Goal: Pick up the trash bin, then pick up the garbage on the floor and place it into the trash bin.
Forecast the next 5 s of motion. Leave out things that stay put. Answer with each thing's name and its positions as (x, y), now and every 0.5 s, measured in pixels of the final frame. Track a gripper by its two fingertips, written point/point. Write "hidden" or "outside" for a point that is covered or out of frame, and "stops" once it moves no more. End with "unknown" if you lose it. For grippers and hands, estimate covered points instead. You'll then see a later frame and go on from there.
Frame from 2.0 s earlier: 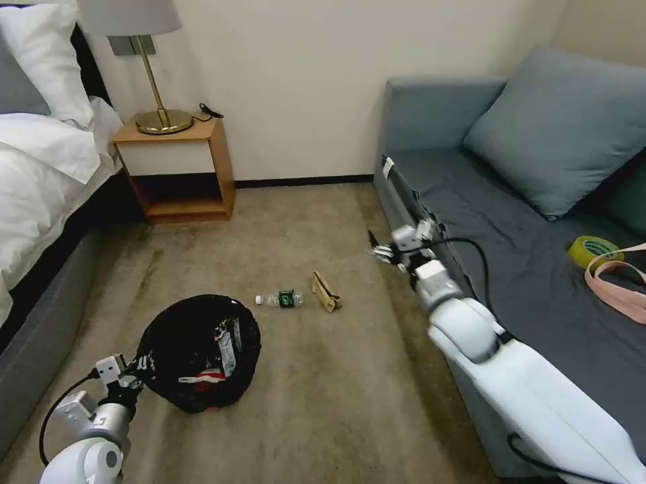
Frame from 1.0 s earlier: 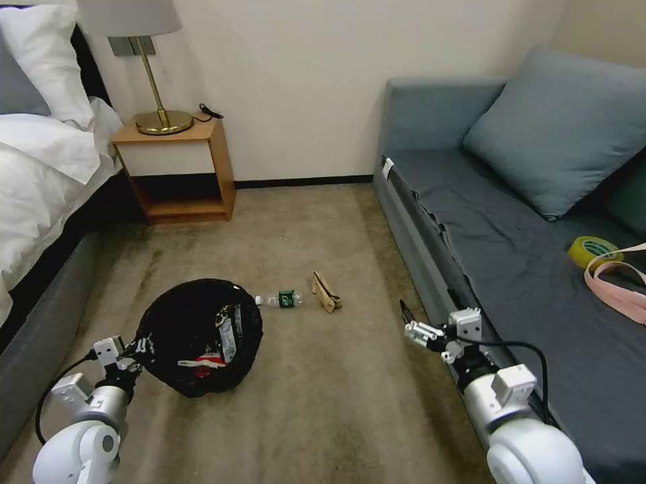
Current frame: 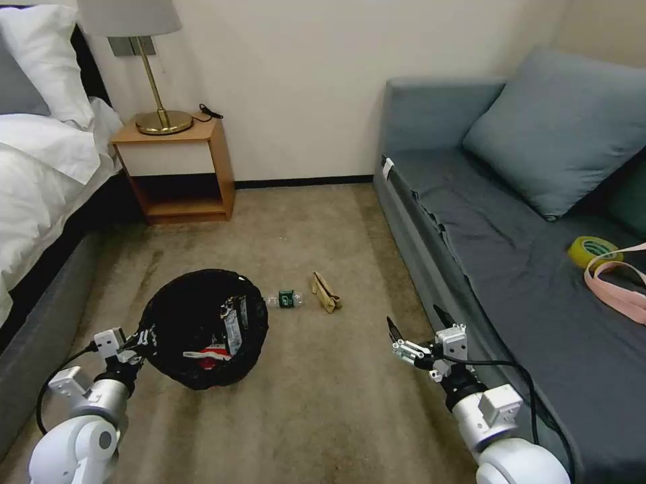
trash bin with black liner: (203, 329) (203, 328) (203, 328) (201, 327) (198, 325) (196, 324) (194, 321) (191, 320) (189, 318) (188, 315) (181, 318)
crumpled brown paper bag: (326, 292) (326, 292) (326, 292) (326, 299) (326, 307) (326, 315) (327, 339) (328, 363) (330, 378) stops
plastic water bottle with green label: (280, 299) (280, 299) (280, 299) (279, 306) (278, 314) (277, 323) (274, 348) (272, 375) (270, 391) stops
robot's left gripper: (154, 321)/(156, 320) (154, 321)/(156, 320) (154, 319)/(156, 319) (152, 319)/(154, 318) (149, 319)/(151, 319) (146, 316)/(148, 316) (144, 314)/(146, 313) (141, 312)/(143, 312) (137, 314)/(139, 314) (135, 309)/(138, 308) (130, 309)/(132, 308)
robot's right gripper: (437, 309)/(390, 321) (437, 307)/(391, 320) (438, 306)/(392, 318) (438, 304)/(392, 317) (435, 304)/(389, 317) (432, 302)/(388, 315) (431, 299)/(387, 312) (429, 297)/(385, 311) (421, 293)/(379, 309) (387, 278)/(354, 297) (352, 310)/(324, 324)

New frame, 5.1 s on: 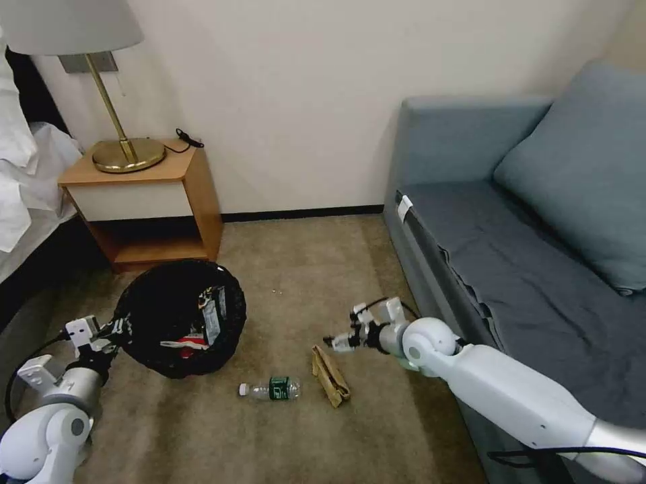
trash bin with black liner: (180, 319) (181, 319) (181, 327) (179, 327) (178, 328) (178, 329) (179, 330) (180, 334) (182, 338) (189, 334) (199, 334)
crumpled brown paper bag: (330, 376) (330, 376) (330, 376) (330, 376) (330, 376) (330, 376) (324, 356) (308, 307) (293, 257) (202, 277) (166, 317)
robot's left gripper: (130, 309)/(132, 309) (131, 311)/(133, 310) (131, 318)/(133, 318) (130, 318)/(132, 318) (128, 320)/(130, 320) (127, 322)/(129, 321) (129, 321)/(131, 320) (127, 323)/(129, 323) (132, 330)/(134, 329) (141, 327)/(143, 326) (151, 325)/(153, 325)
robot's right gripper: (352, 320)/(324, 333) (349, 363)/(323, 376) (343, 372)/(318, 388) (339, 374)/(315, 392) (340, 374)/(317, 393) (339, 374)/(319, 393) (340, 378)/(330, 386) (344, 357)/(344, 357) (298, 268)/(298, 268) (189, 301)/(189, 301) (180, 329)/(180, 329)

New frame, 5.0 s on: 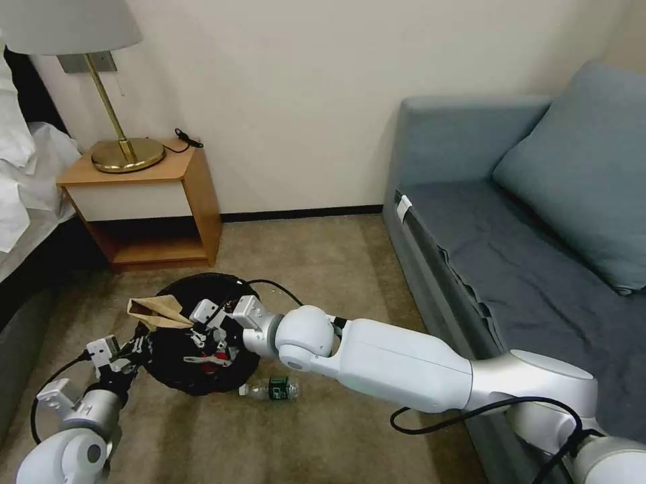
trash bin with black liner: (199, 334) (197, 335) (196, 335) (192, 335) (164, 342) (137, 347) (126, 345) stops
crumpled brown paper bag: (166, 317) (176, 321) (192, 337) (203, 349) (177, 358) (150, 363) (140, 361) stops
robot's left gripper: (151, 325)/(153, 325) (148, 328)/(150, 327) (147, 327)/(150, 327) (143, 328)/(145, 327) (113, 335)/(116, 335) (76, 346)/(79, 345) (72, 342)/(74, 341) (68, 344)/(71, 343) stops
robot's right gripper: (180, 329)/(180, 329) (193, 333)/(193, 333) (204, 322)/(192, 341) (212, 308)/(188, 348) (226, 282)/(202, 320) (257, 302)/(239, 337) (271, 346)/(266, 382) (276, 357)/(272, 392) (278, 365)/(274, 400) (279, 371)/(276, 403) (281, 381)/(279, 394)

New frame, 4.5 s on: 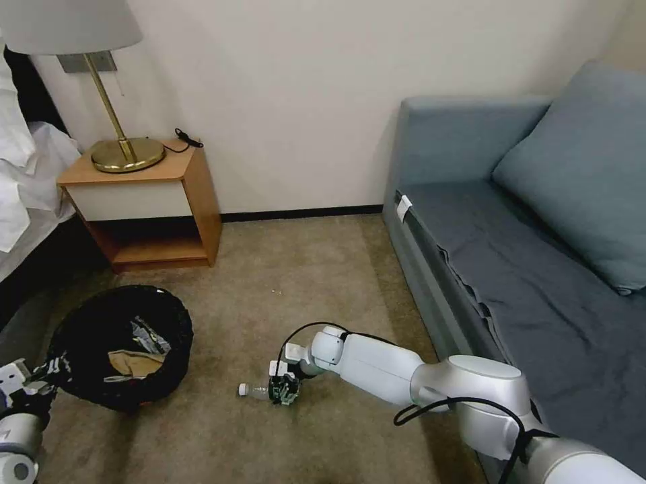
trash bin with black liner: (120, 348) (124, 347) (128, 347) (144, 344) (170, 347) (175, 348) (177, 346) (177, 345) (178, 348) (183, 355) (187, 359)
crumpled brown paper bag: (136, 364) (140, 364) (143, 363) (157, 360) (183, 363) (190, 364) (191, 361) (192, 360) (193, 361) (198, 368) (201, 372)
plastic water bottle with green label: (270, 390) (273, 378) (277, 366) (268, 286) (182, 236) (153, 309) (163, 338) (175, 346) (192, 358) (196, 366) (198, 370)
robot's left gripper: (64, 348)/(66, 347) (67, 347)/(69, 345) (72, 347)/(74, 346) (89, 343)/(91, 342) (117, 343)/(119, 342) (125, 347)/(127, 346) (127, 345)/(129, 344) (127, 343)/(129, 342) (127, 346)/(129, 345) (132, 359)/(134, 357) (141, 361)/(143, 359)
robot's right gripper: (279, 371)/(276, 403) (281, 381)/(279, 394) (286, 368)/(285, 373) (289, 279)/(286, 283) (200, 245)/(195, 250) (165, 313)/(161, 321) (181, 346)/(178, 354) (192, 336)/(180, 365) (201, 304)/(184, 347) (275, 246)/(246, 277) (391, 240)/(351, 254)

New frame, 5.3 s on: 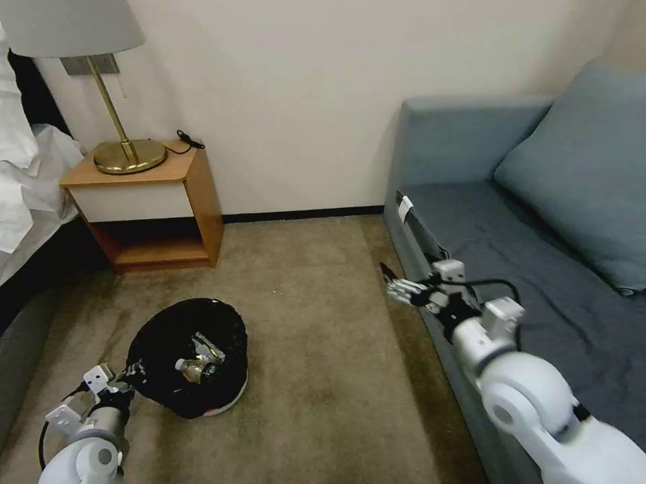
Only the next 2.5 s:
robot's left gripper: (143, 361)/(146, 358) (124, 360)/(148, 347) (104, 329)/(152, 320) (166, 327)/(212, 326) (179, 313)/(227, 306) (172, 312)/(221, 304)
robot's right gripper: (432, 260)/(387, 269) (450, 280)/(403, 284) (470, 287)/(421, 289) (489, 290)/(435, 289) stops

